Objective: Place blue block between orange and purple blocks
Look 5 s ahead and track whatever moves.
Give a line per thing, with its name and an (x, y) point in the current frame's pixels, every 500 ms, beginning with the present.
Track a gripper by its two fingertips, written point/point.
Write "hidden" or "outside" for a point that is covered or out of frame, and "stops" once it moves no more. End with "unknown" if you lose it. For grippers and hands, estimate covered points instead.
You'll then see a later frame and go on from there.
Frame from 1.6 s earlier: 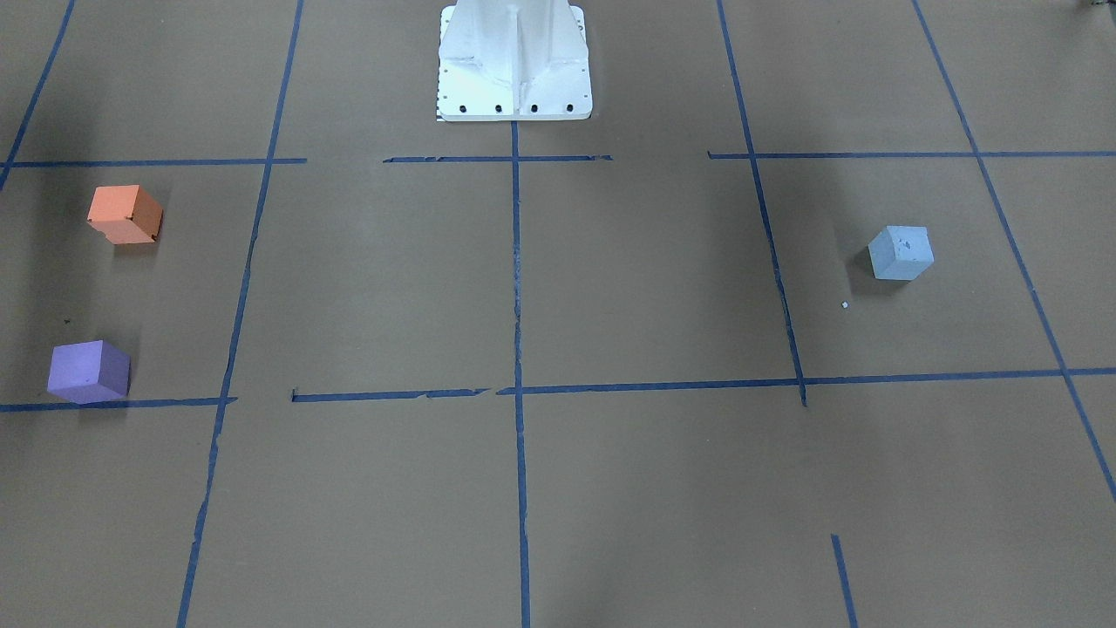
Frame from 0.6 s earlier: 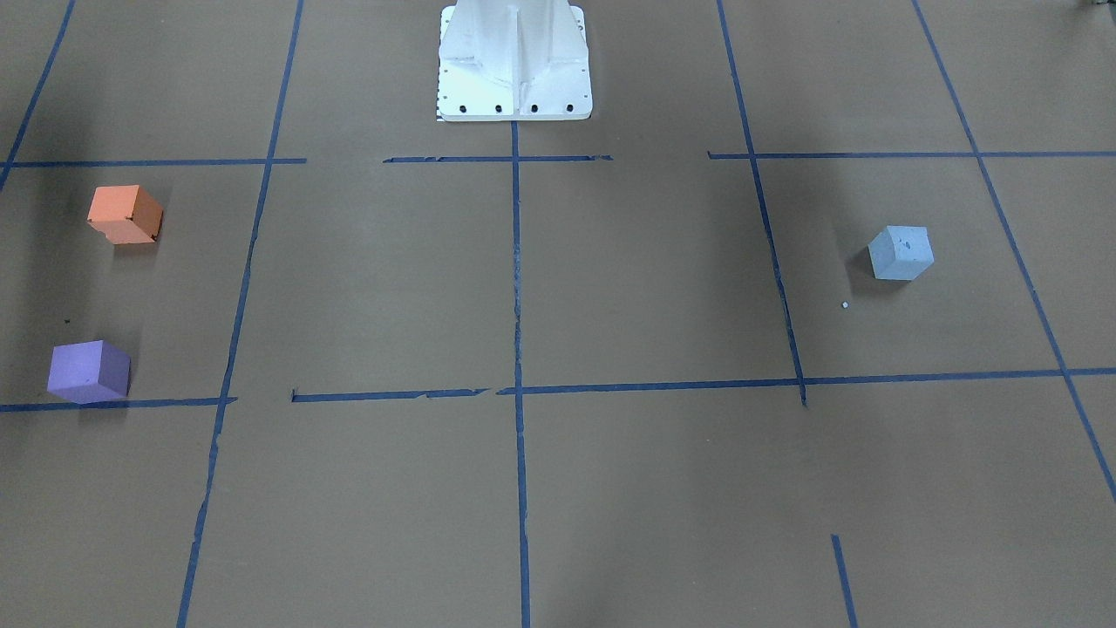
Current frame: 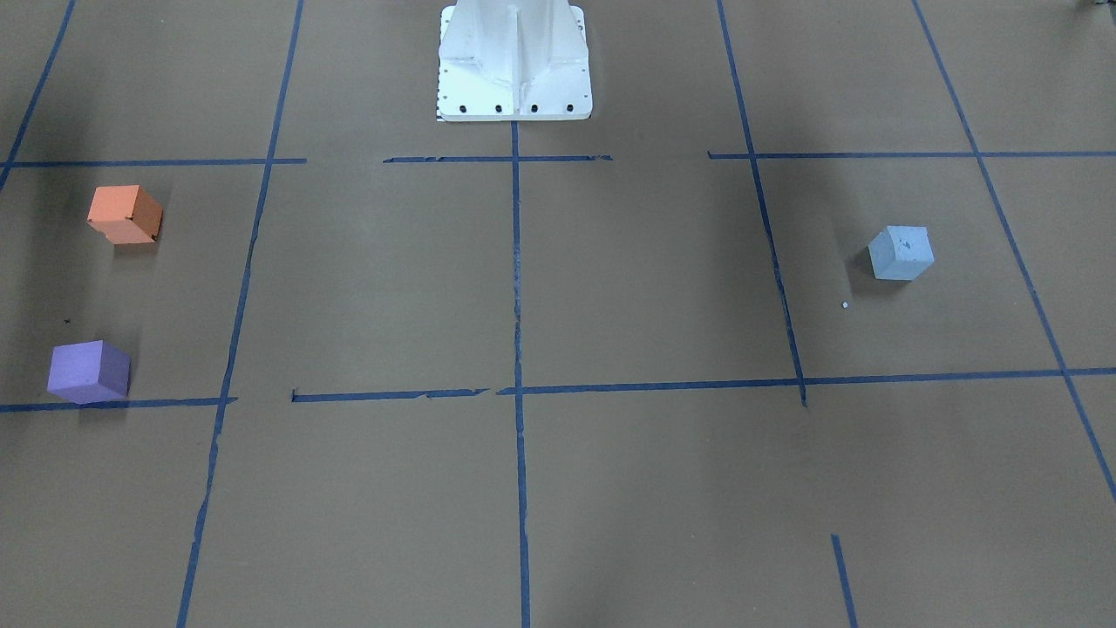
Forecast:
light blue block: (902, 253) (902, 253) (902, 253) (902, 253) (797, 255) (678, 258) (560, 261) (525, 265) (517, 266) stops
robot's left gripper: outside outside/(1068, 209) (1019, 238)/(959, 232) (946, 252)/(892, 249) (918, 258)/(867, 255) (798, 264)/(766, 261) (575, 253)/(541, 247) (531, 271)/(500, 268) (540, 264)/(480, 256) (656, 224)/(589, 212) (811, 181)/(746, 167)
robot's right gripper: outside outside outside outside outside outside outside outside (78, 265)/(19, 273) (330, 278)/(276, 275) (512, 287)/(454, 276)

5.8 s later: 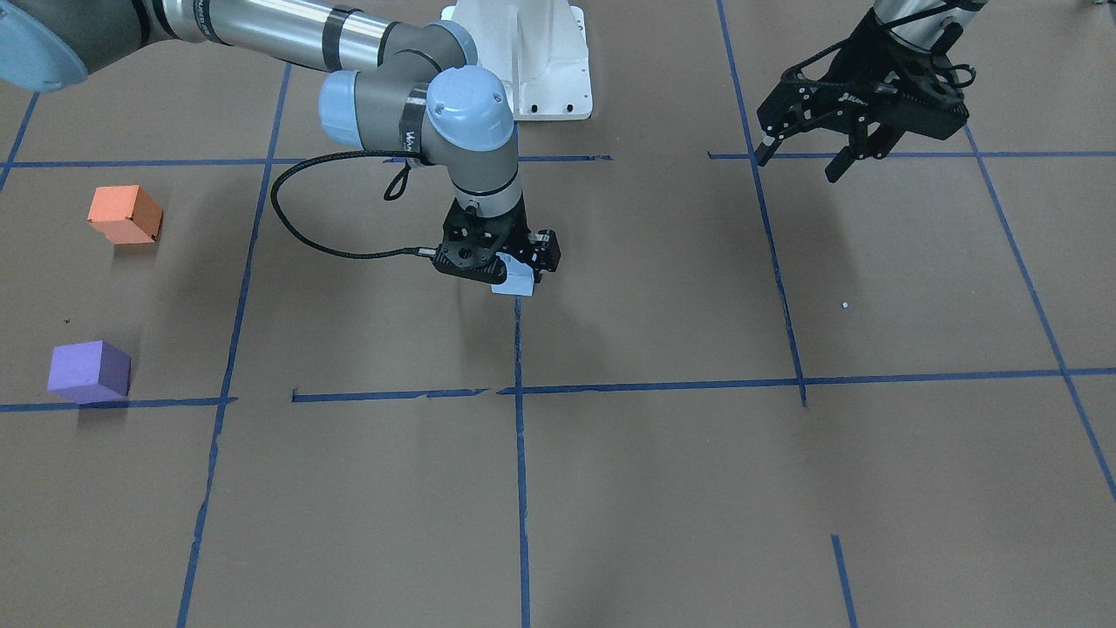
light blue block: (513, 267) (505, 270) (435, 270) (241, 265) (171, 277) (101, 288) (103, 292) stops
robot's left gripper: (825, 178)/(760, 162) (825, 177)/(760, 161) (825, 178)/(759, 162) (823, 178)/(758, 162) (822, 178)/(756, 162) (822, 178)/(756, 162) (822, 178)/(756, 162) (822, 178)/(756, 162) (853, 202)/(786, 186) (1026, 242)/(945, 221) outside/(1111, 237)
robot's right gripper: (545, 278)/(489, 266) (539, 278)/(494, 270) (421, 272)/(388, 270) (178, 263)/(141, 267) (122, 278)/(85, 280) (134, 298)/(97, 299) (142, 299)/(105, 299) (150, 291)/(86, 294) (44, 256)/outside outside outside

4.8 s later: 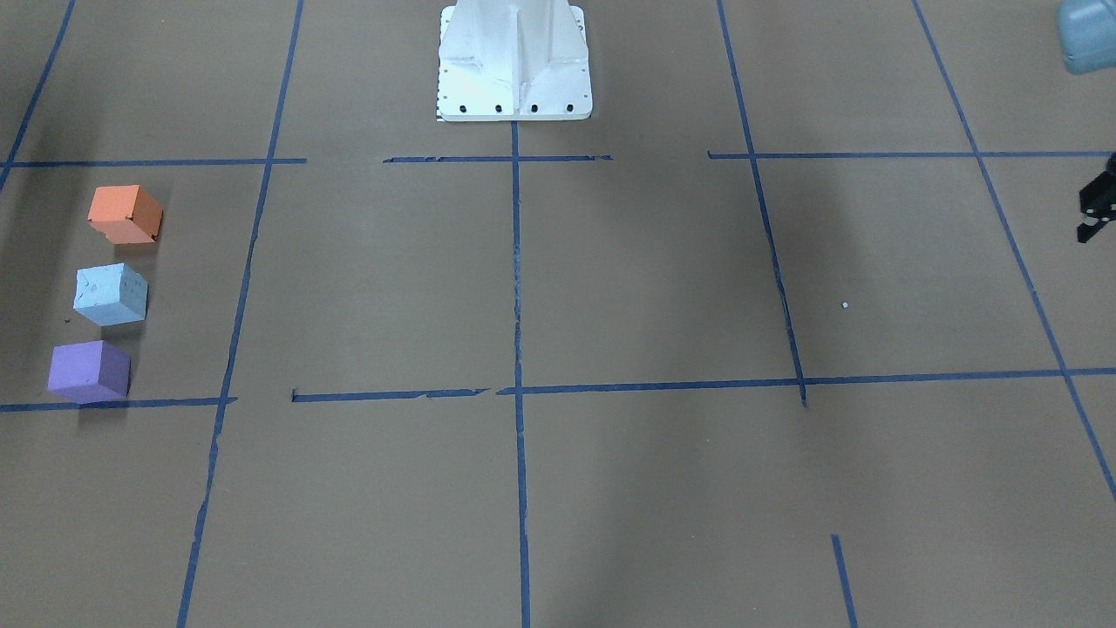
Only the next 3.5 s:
robot's left gripper: outside/(1083, 239) outside/(1114, 235) outside/(1114, 234) outside/(1113, 233) stops

